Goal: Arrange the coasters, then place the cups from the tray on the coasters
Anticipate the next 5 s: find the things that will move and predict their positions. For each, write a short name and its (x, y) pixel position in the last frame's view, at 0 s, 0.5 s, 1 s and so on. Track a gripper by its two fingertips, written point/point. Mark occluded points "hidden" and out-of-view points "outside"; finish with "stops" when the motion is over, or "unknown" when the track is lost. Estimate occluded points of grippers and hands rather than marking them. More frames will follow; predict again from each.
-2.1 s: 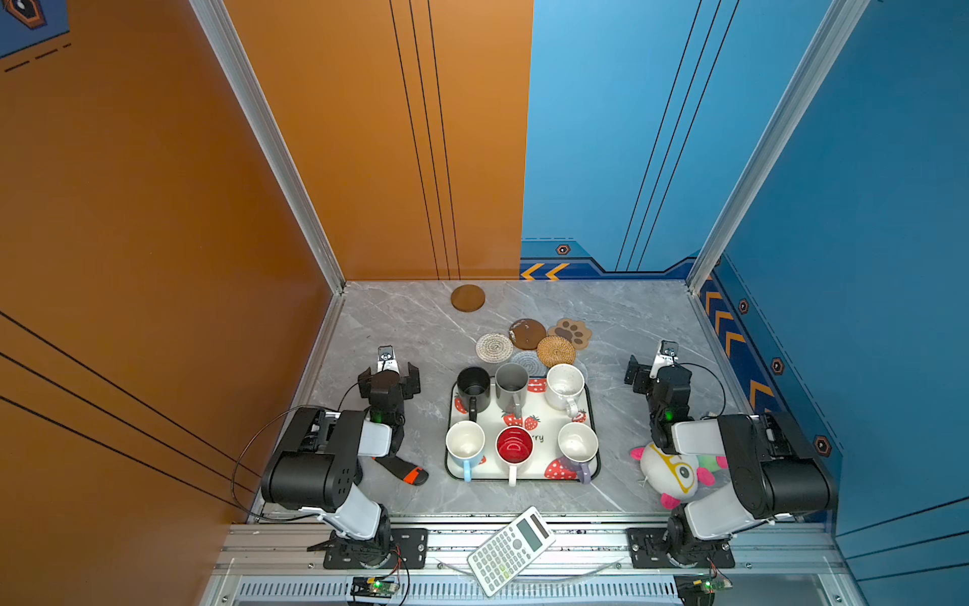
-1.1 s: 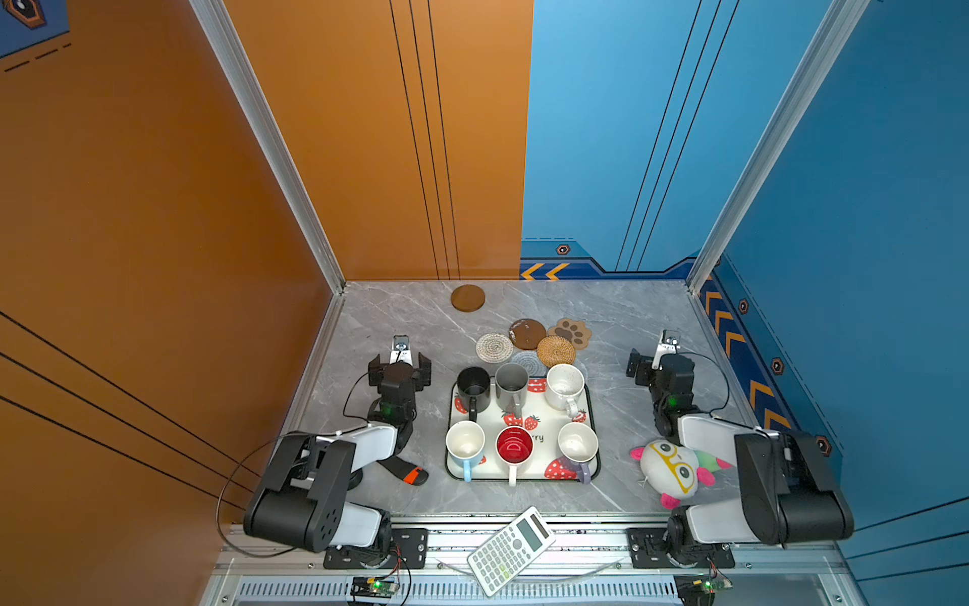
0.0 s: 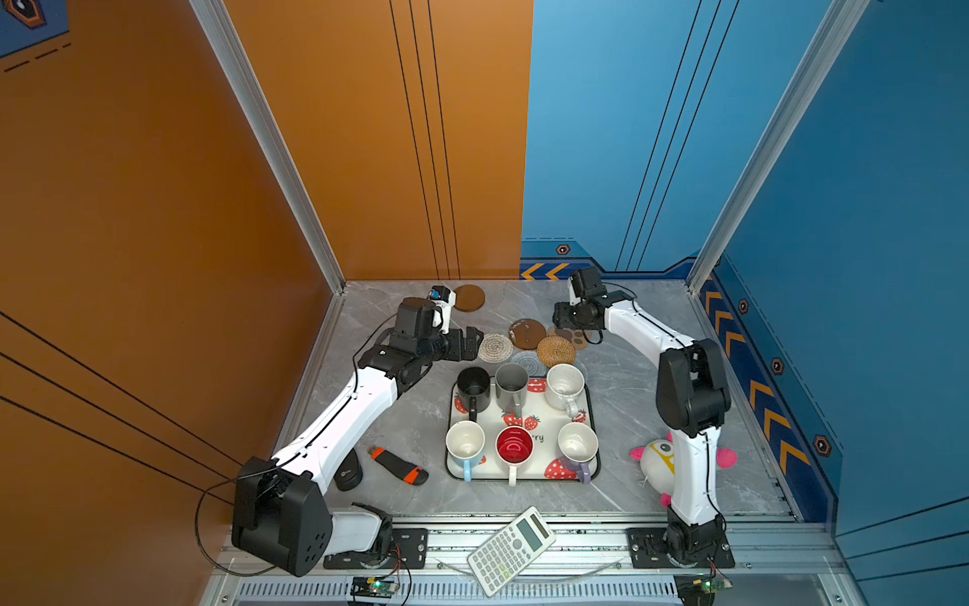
tan woven rattan coaster: (556, 351) (556, 351) (556, 351) (557, 352) (569, 355) (574, 358) stops
paw-print cork coaster: (571, 333) (571, 333) (571, 333) (573, 336) (588, 341) (601, 352) (604, 355) (604, 355) (604, 355) (604, 353) (603, 346)
robot's right gripper: (554, 319)/(577, 319) (552, 321)/(577, 322) (554, 323)/(581, 324) (555, 324)/(581, 326) (569, 330)/(595, 332) (589, 335)/(616, 338) (601, 331)/(628, 334) (619, 349)/(620, 349) (603, 376)/(603, 376) (595, 374)/(596, 374) (600, 362)/(601, 362)

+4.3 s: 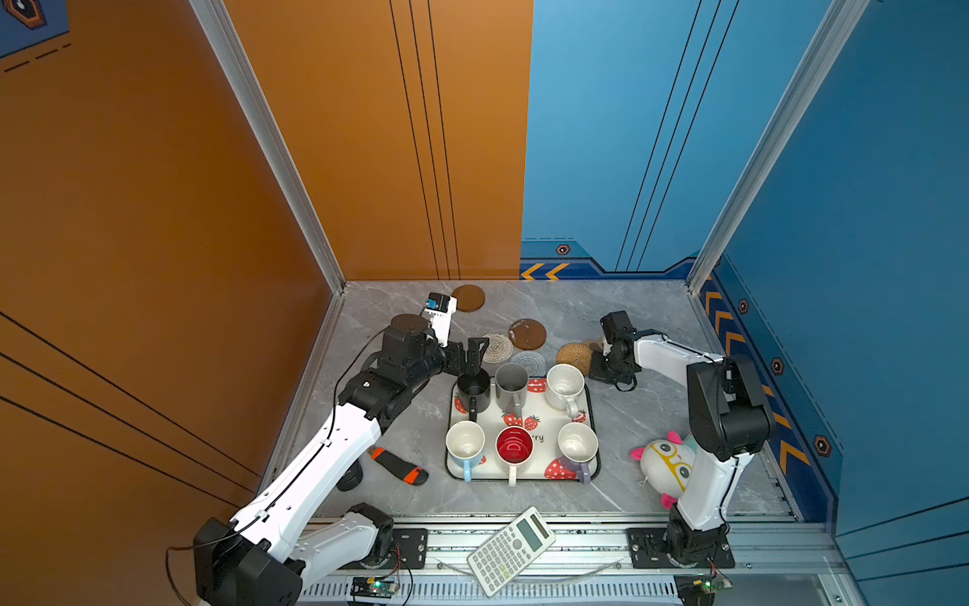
tan woven rattan coaster: (574, 359) (574, 356) (581, 352) (586, 348) (586, 348) (586, 348) (579, 346) (569, 340) (563, 331) stops
paw-print cork coaster: (604, 355) (604, 350) (602, 340) stops
robot's right gripper: (597, 378)/(598, 378) (595, 367)/(596, 367) (603, 353)/(604, 353) (609, 347)/(609, 347) (599, 340)/(618, 351) (593, 347)/(607, 358) (592, 348)/(597, 352) (583, 345)/(585, 346) (579, 331)/(579, 332) (576, 325)/(581, 331) (574, 322)/(584, 332)

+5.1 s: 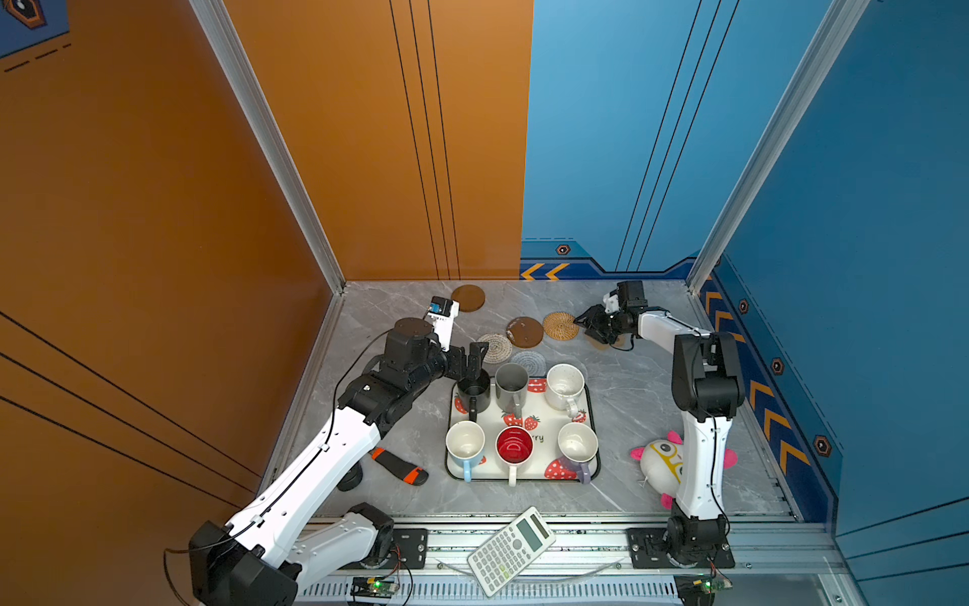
white woven coaster: (494, 348) (494, 348) (494, 348) (494, 348) (494, 348) (485, 339) (487, 328) stops
robot's left gripper: (450, 336)/(488, 346) (466, 315)/(502, 326) (479, 332)/(502, 341) (478, 341)/(492, 345) (482, 348)/(487, 350) (475, 341)/(479, 342) (478, 329)/(484, 329) (481, 327)/(489, 327) (528, 323)/(534, 324) (532, 358)/(536, 359) (527, 359)/(530, 360)
robot's right gripper: (575, 321)/(585, 331) (572, 304)/(582, 312) (585, 307)/(596, 314) (591, 319)/(602, 327) (596, 324)/(608, 333) (603, 325)/(614, 333) (608, 323)/(620, 332) (612, 326)/(624, 335) (619, 330)/(630, 339) (618, 334)/(630, 343) (617, 338)/(629, 347)

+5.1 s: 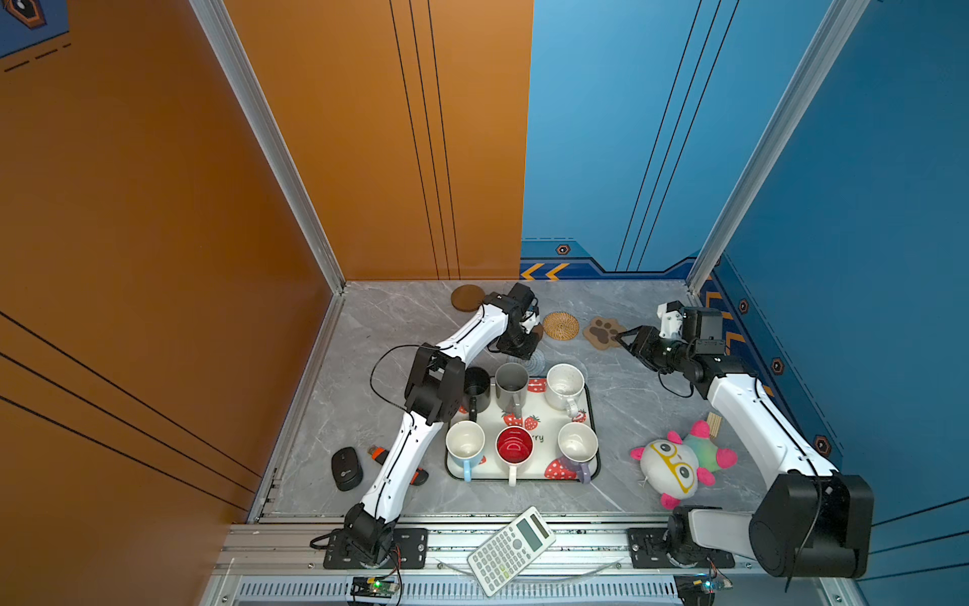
pale blue-grey round coaster: (528, 362) (521, 356) (512, 355) (490, 354) (463, 352) (454, 345) (450, 336) stops
robot's left gripper: (527, 357)/(529, 358) (523, 352)/(525, 353) (510, 349)/(511, 349) (488, 349)/(489, 349) (463, 349)/(464, 349) (452, 340)/(453, 339) (450, 330)/(451, 330) (446, 328)/(454, 326) (460, 285)/(483, 283) (462, 300)/(487, 299) (466, 290)/(491, 289)

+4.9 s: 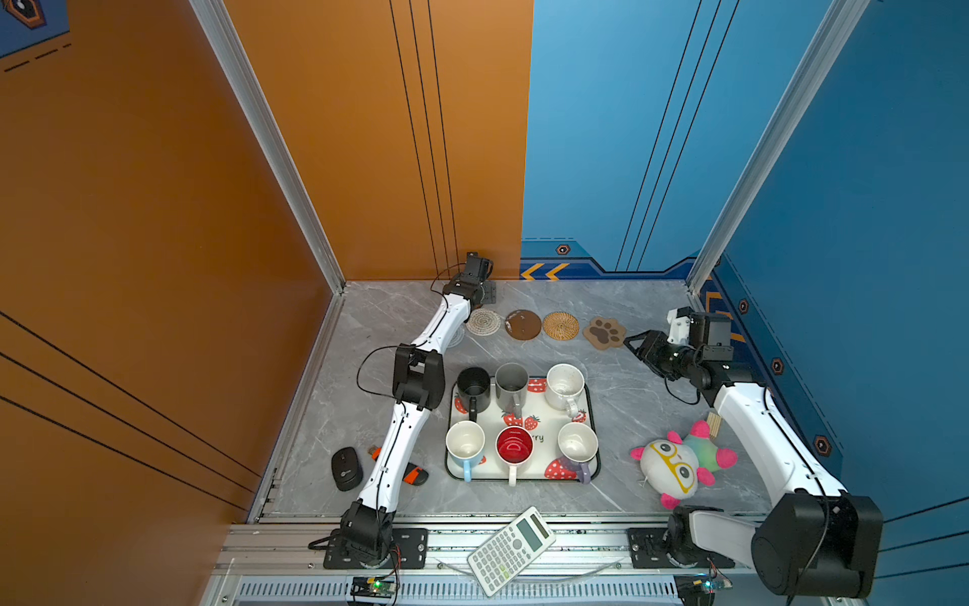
brown round wooden coaster: hidden hidden (468, 298) (468, 298) (468, 298) (468, 298) (482, 300) (494, 303) (506, 306) (519, 312) (521, 312)
glossy dark brown coaster: (522, 324) (522, 324) (522, 324) (522, 324) (522, 324) (522, 324) (522, 324) (522, 324) (527, 329) (533, 339) (534, 341)
robot's left gripper: (465, 291)/(490, 290) (465, 296)/(489, 291) (454, 298)/(476, 289) (443, 298)/(460, 288) (442, 294)/(455, 283) (451, 285)/(461, 274) (471, 285)/(481, 276) (484, 289)/(493, 280) (495, 294)/(504, 286) (506, 304)/(514, 296) (504, 300)/(513, 292)
robot's right gripper: (626, 342)/(638, 352) (617, 342)/(629, 352) (545, 287)/(551, 292) (499, 289)/(502, 293) (496, 288)/(499, 293) (497, 285)/(499, 291) (520, 279)/(522, 284) (521, 272)/(523, 278) (522, 285)/(525, 290) (529, 293)/(533, 298) (537, 288)/(541, 293)

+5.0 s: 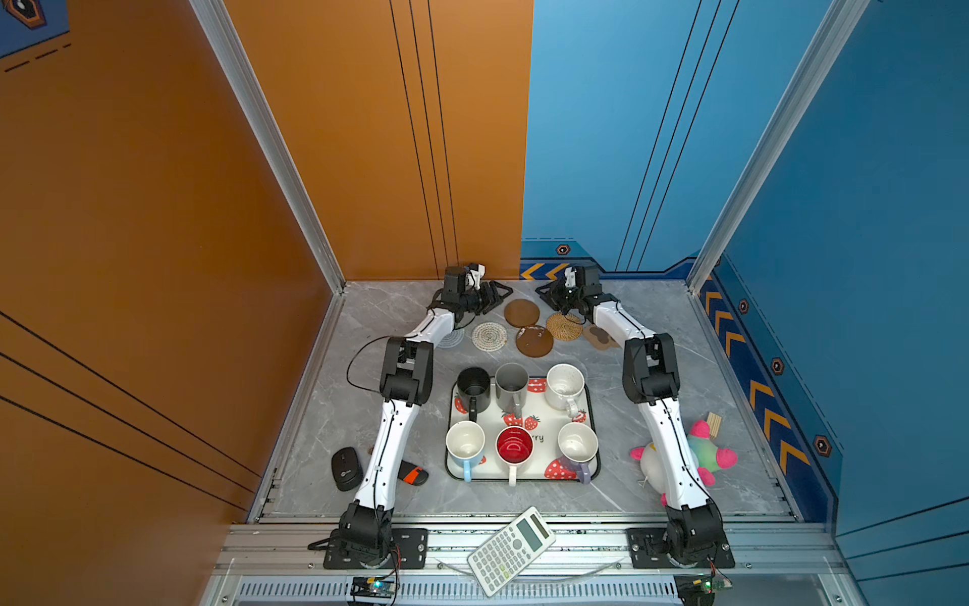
brown round wooden coaster: (521, 312) (521, 312) (517, 313) (514, 315) (511, 316) (501, 322) (494, 327) stops
white woven coaster: (489, 336) (489, 336) (489, 336) (489, 338) (475, 334) (461, 328) stops
pale blue-grey round coaster: (447, 333) (447, 333) (447, 333) (447, 333) (439, 333) (426, 333) stops
robot's left gripper: (504, 298)/(513, 289) (499, 307)/(509, 298) (489, 306)/(500, 301) (497, 335)/(502, 333) (483, 332)/(487, 331) (466, 327)/(470, 325) (465, 326)/(469, 324) (469, 325)/(475, 322) (480, 304)/(488, 301) (510, 324)/(515, 323) (510, 339)/(514, 338)
robot's right gripper: (537, 290)/(541, 295) (537, 296)/(541, 301) (528, 301)/(532, 306) (525, 302)/(529, 308) (524, 304)/(528, 309) (512, 311)/(517, 315) (508, 317)/(512, 321) (509, 316)/(514, 321) (533, 297)/(538, 303) (556, 346)/(556, 346) (556, 355)/(556, 356)

